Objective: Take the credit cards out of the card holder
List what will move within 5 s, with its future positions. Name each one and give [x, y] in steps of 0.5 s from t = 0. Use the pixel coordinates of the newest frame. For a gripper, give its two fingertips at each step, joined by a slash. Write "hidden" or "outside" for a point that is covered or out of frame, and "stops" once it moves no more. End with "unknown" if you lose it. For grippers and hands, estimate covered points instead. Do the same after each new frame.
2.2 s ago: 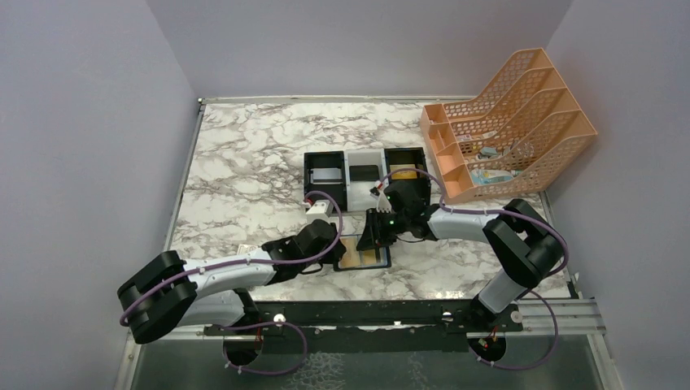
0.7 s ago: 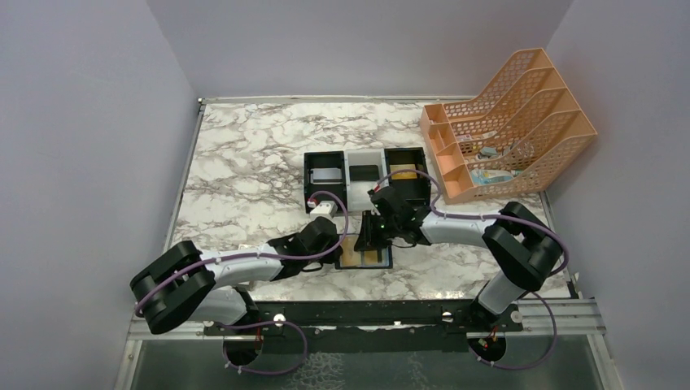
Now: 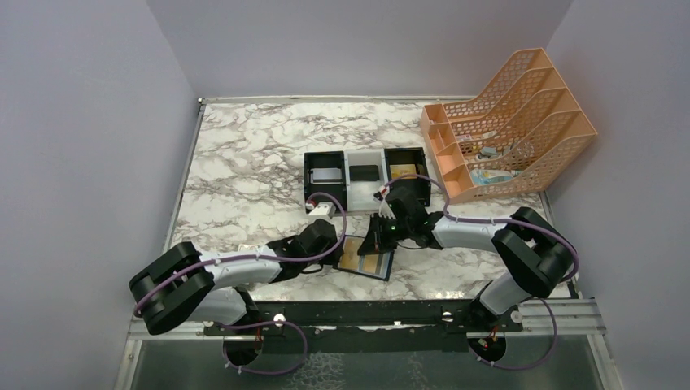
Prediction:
gold credit card: [353, 254] [361, 261] [365, 264] [366, 265] [367, 265] [367, 265] [370, 264] stops
robot's left gripper: [343, 253]/[343, 253] [343, 268]/[343, 268] [335, 270]/[336, 270] [340, 261]/[345, 262] [358, 266]/[359, 266] [357, 266]/[358, 267] [355, 267]/[355, 267] stops
robot's right gripper: [359, 254]/[359, 254] [369, 260]/[369, 260] [374, 262]/[374, 262] [374, 262]/[374, 262] [374, 262]/[374, 262] [374, 263]/[374, 263] [381, 262]/[381, 262] [379, 264]/[381, 265] [374, 263]/[377, 264] [372, 264]/[372, 265] [377, 257]/[377, 257]

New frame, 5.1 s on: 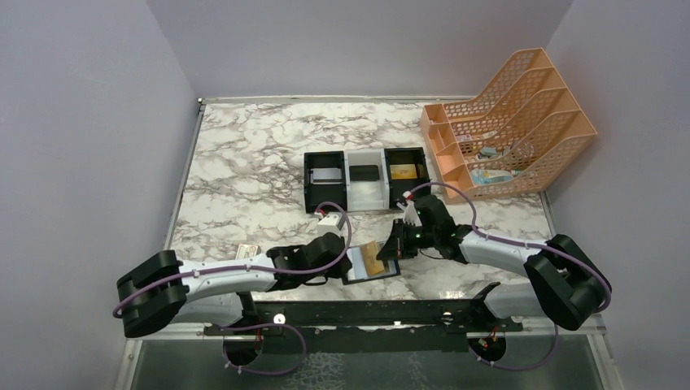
gold credit card: [372, 259] [372, 259] [373, 259] [374, 258] [392, 233] [399, 235] [402, 246] [411, 222] [412, 224] [405, 195] hidden
robot's left gripper: [350, 265]/[352, 265] [362, 264]/[364, 264] [363, 268]/[363, 268] [363, 268]/[363, 268] [348, 267]/[348, 267] [352, 257]/[361, 259] [373, 260]/[378, 261] [359, 261]/[364, 262] [375, 257]/[378, 258] [353, 262]/[357, 262] [343, 250]/[356, 251]
robot's right gripper: [378, 257]/[378, 257] [376, 259]/[376, 259] [374, 260]/[376, 260] [372, 260]/[373, 260] [392, 234]/[392, 234] [407, 238]/[407, 238] [402, 247]/[402, 247] [411, 223]/[411, 223] [412, 225]/[412, 225] [406, 198]/[406, 198] [403, 175]/[403, 175]

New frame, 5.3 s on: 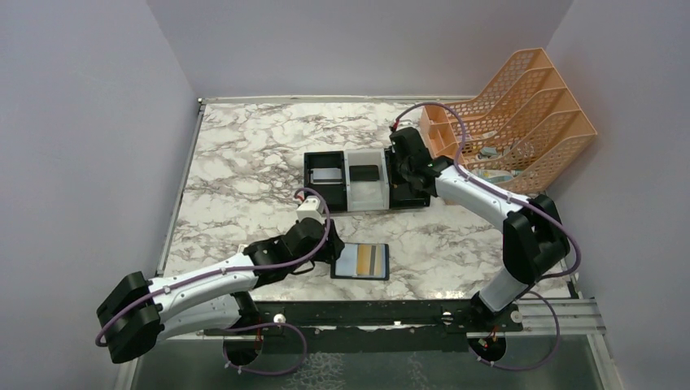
black and white three-compartment tray: [367, 180] [348, 181] stops
robot's left gripper: [329, 244]/[344, 244] [319, 237]/[334, 237] [311, 225]/[331, 225] [304, 219]/[327, 218] [302, 218]/[326, 217] stops
robot's right gripper: [393, 174]/[393, 174] [381, 180]/[381, 180] [389, 175]/[389, 175] [386, 170]/[386, 170] [389, 171]/[389, 171] [388, 169]/[388, 169] [390, 174]/[390, 174] [391, 180]/[392, 175] [391, 181]/[393, 172] [382, 173]/[386, 165] [379, 168]/[379, 168]

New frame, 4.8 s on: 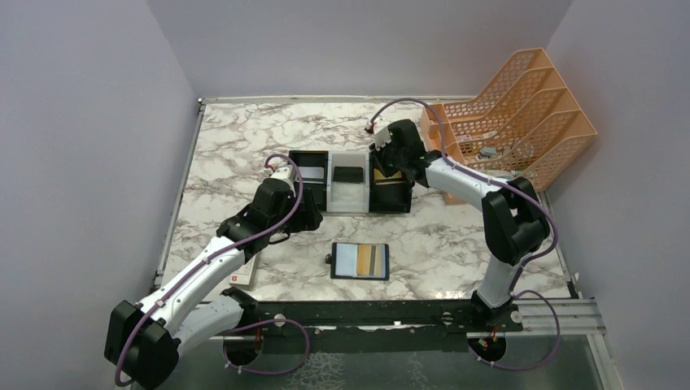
robot's left gripper: [298, 218]/[322, 216] [298, 216]/[322, 214] [299, 215]/[322, 213] [299, 215]/[323, 212] [300, 215]/[324, 213] [312, 218]/[334, 217] [350, 234]/[363, 236] [367, 248]/[374, 247] [363, 244]/[369, 244] [359, 249]/[364, 249] [353, 251]/[358, 251]
robot's right gripper: [378, 165]/[378, 164] [379, 179]/[379, 179] [383, 184]/[383, 184] [382, 182]/[382, 182] [383, 180]/[383, 180] [390, 173]/[397, 173] [394, 203]/[396, 203] [398, 234]/[398, 234] [391, 257]/[391, 256] [382, 254]/[383, 254] [374, 256]/[375, 256]

